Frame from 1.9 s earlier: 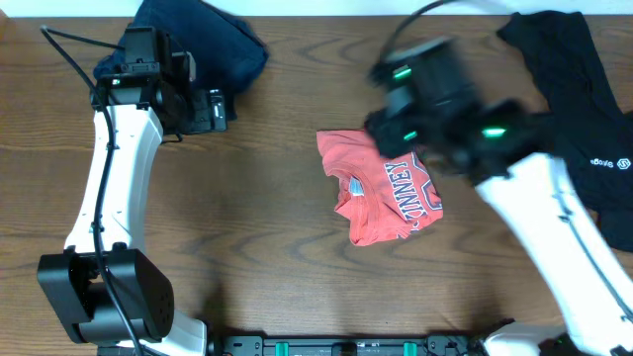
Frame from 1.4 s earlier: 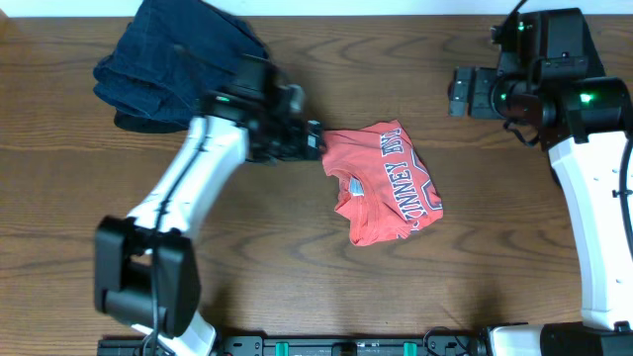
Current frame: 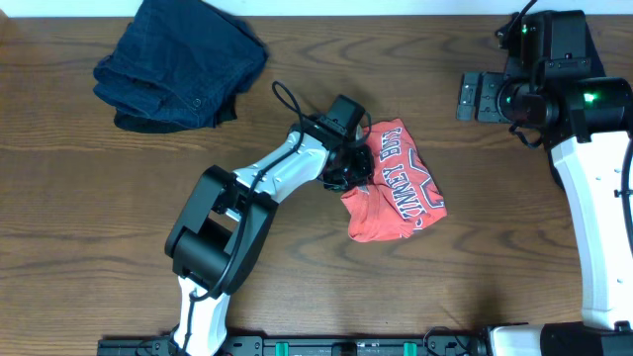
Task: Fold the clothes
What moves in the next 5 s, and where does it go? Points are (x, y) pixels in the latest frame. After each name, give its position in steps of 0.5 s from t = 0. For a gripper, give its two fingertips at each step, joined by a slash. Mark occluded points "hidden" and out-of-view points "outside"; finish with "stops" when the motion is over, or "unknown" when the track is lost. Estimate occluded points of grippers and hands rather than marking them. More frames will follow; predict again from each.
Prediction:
red printed T-shirt: (392, 181) (339, 98) (246, 45) (173, 29) (170, 39) (167, 45) stops
robot's left gripper: (367, 180)/(369, 180) (320, 101)/(322, 101) (220, 22)/(222, 20) (161, 8)/(162, 5) (155, 81)/(169, 44) (124, 93)/(163, 61) (118, 100)/(162, 71) stops
robot's right gripper: (461, 93)/(520, 98) (468, 86)/(526, 94) (454, 95)/(508, 102) (448, 96)/(501, 103) (447, 93)/(500, 101) (446, 91)/(498, 94) (460, 31)/(530, 22) (459, 68)/(527, 60) (472, 124)/(534, 119) (479, 188)/(537, 190) (474, 195)/(530, 199)

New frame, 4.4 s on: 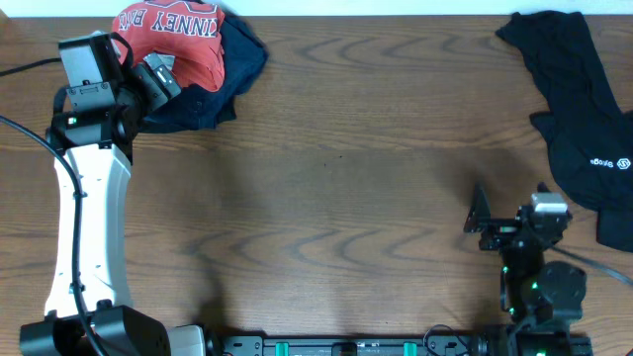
robot's left gripper: (119, 102)/(163, 74) (119, 102)/(163, 74) (119, 102)/(163, 74) (119, 102)/(163, 74) (127, 92)/(173, 69) (153, 140)/(205, 133) (173, 193)/(223, 191) (174, 202)/(224, 200) stops
robot's right gripper: (478, 183)/(537, 184) (474, 196)/(530, 199) stops

